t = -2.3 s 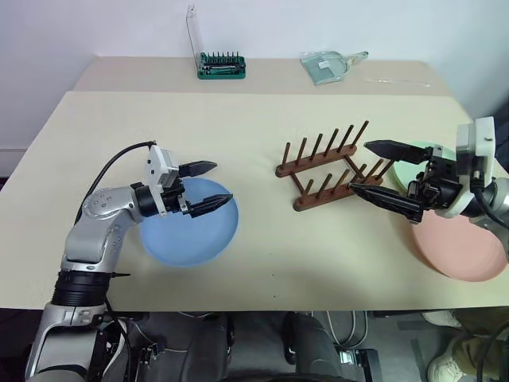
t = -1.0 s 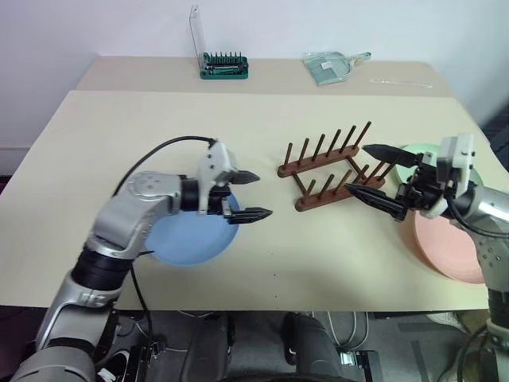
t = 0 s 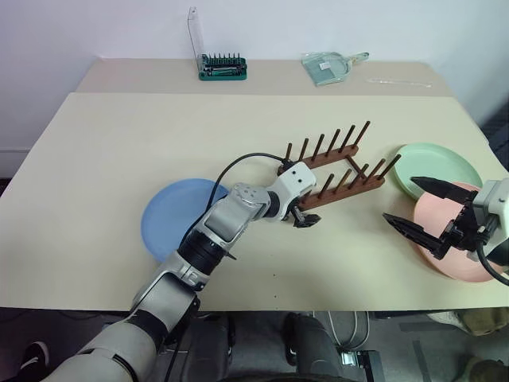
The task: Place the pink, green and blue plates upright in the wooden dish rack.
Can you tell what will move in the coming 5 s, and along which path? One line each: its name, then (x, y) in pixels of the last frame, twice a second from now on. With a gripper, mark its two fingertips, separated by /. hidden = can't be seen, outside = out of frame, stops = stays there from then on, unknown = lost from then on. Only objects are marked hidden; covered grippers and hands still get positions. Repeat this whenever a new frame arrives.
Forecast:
wooden dish rack: (332, 169) (335, 173) (336, 181) (336, 183) (336, 182) (336, 182) (336, 182) (333, 168) (331, 157) stops
left gripper: (305, 193)/(321, 218) (304, 204)/(310, 213) (294, 206)/(299, 214) (288, 195)/(294, 218) (286, 157)/(291, 174) (300, 187)/(303, 194) (315, 215)/(317, 220) (303, 197)/(304, 201) (292, 184)/(293, 188) (281, 172)/(285, 188) (273, 151)/(281, 185)
right gripper: (410, 178)/(383, 214) (412, 174)/(383, 209) (411, 170)/(382, 206) (409, 168)/(380, 205) (397, 175)/(380, 198) (372, 205)/(367, 211) (363, 214)/(361, 218) (355, 197)/(353, 200) (351, 184)/(349, 187) (368, 175)/(359, 187) (406, 164)/(378, 194)

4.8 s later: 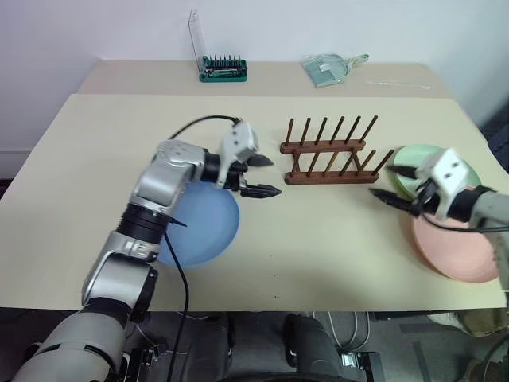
pink plate: (463, 232) (463, 232) (462, 231) (465, 207) (474, 125) (417, 82) (398, 107) (388, 127) (387, 126) (382, 125) (382, 125)
green plate: (438, 176) (438, 176) (440, 174) (447, 170) (439, 175) (439, 175) (439, 175) (439, 175) (437, 174) (434, 172) (441, 174)
left gripper: (274, 163)/(282, 192) (274, 150)/(280, 187) (277, 150)/(278, 190) (277, 152)/(280, 193) (277, 148)/(281, 189) (265, 141)/(273, 182) (258, 142)/(268, 183) (258, 142)/(268, 183) (264, 143)/(274, 185) (273, 144)/(283, 188) (273, 145)/(283, 188)
right gripper: (387, 166)/(369, 189) (416, 193)/(387, 219) (429, 234)/(403, 251) (434, 224)/(428, 227) (464, 135)/(460, 136) (449, 67)/(445, 68) (429, 89)/(425, 93) (434, 103)/(425, 113) (465, 134)/(435, 145) (424, 185)/(402, 197) (450, 150)/(442, 153)

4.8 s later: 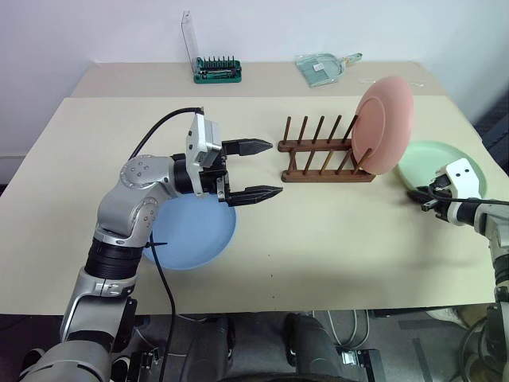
pink plate: (382, 125) (382, 125) (392, 127) (392, 127) (393, 125) (394, 124) (394, 123) (386, 121) (388, 121) (390, 121) (396, 123)
green plate: (441, 174) hidden (437, 4) (388, 77) (363, 111) (357, 122) (355, 126) (347, 123) (349, 123) (351, 123) (355, 123)
blue plate: (186, 225) (186, 225) (190, 223) (190, 223) (190, 223) (190, 223) (190, 223) (185, 224) (185, 224) (185, 224) (195, 216)
left gripper: (273, 146)/(283, 189) (273, 144)/(283, 187) (272, 142)/(282, 185) (271, 142)/(282, 185) (270, 144)/(281, 185) (269, 144)/(280, 185) (269, 144)/(280, 185) (201, 128)/(220, 152) (157, 186)/(161, 189) (157, 218)/(154, 219) (160, 209)/(157, 211)
right gripper: (416, 188)/(407, 192) (501, 92)/(495, 95) (485, 0)/(480, 0) (420, 57)/(416, 58) (383, 88)/(379, 89) (378, 86)/(372, 87) (410, 41)/(403, 43) (371, 119)/(368, 166) (342, 134)/(340, 183) (344, 131)/(339, 177) (348, 133)/(343, 178)

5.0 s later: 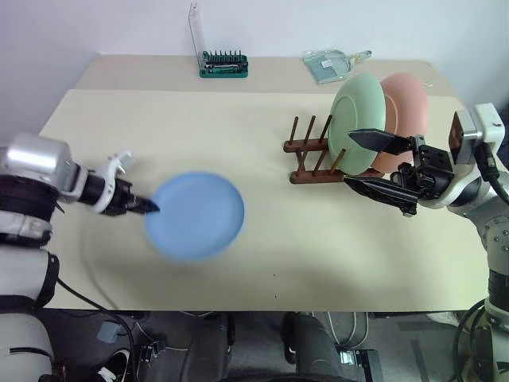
green plate: (355, 123) (355, 123) (355, 123) (355, 123) (355, 123) (351, 123) (350, 123) (350, 123) (353, 123) (363, 124) (366, 124)
blue plate: (195, 216) (223, 151) (252, 85) (274, 29) (295, 17) (333, 3) (331, 51) (330, 91) (316, 119) (312, 124) (312, 124)
left gripper: (160, 209)/(157, 211) (185, 160)/(182, 162) (211, 112)/(207, 113) (233, 70)/(228, 72) (260, 48)/(251, 51) (208, 44)/(233, 54) (197, 90)/(218, 119) (198, 103)/(217, 137) (199, 102)/(218, 136) (201, 103)/(219, 137) (212, 113)/(228, 149)
right gripper: (348, 133)/(343, 178) (320, 114)/(317, 153) (292, 94)/(292, 128) (270, 82)/(274, 90) (277, 76)/(281, 84) (338, 13)/(336, 14) (344, 19)/(347, 18) (343, 54)/(348, 53) (336, 61)/(342, 80) (356, 14)/(358, 41) (371, 55)/(371, 74)

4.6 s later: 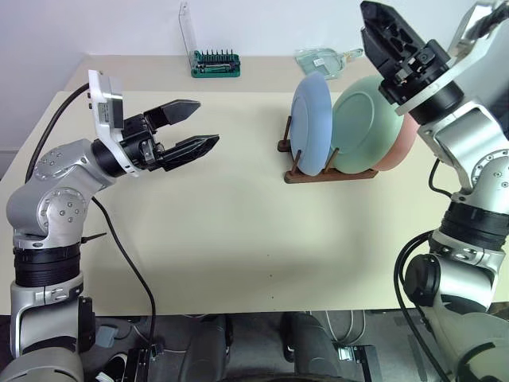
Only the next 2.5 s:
green plate: (366, 124) (367, 124) (367, 124) (365, 124) (357, 124) (350, 123)
left gripper: (201, 103)/(220, 137) (215, 115)/(230, 151) (228, 127)/(241, 166) (234, 131)/(245, 172) stops
right gripper: (362, 2)/(362, 30) (374, 68)/(373, 85) (386, 133)/(384, 140) (389, 150)/(386, 153) (383, 131)/(381, 135) (380, 118)/(378, 122)

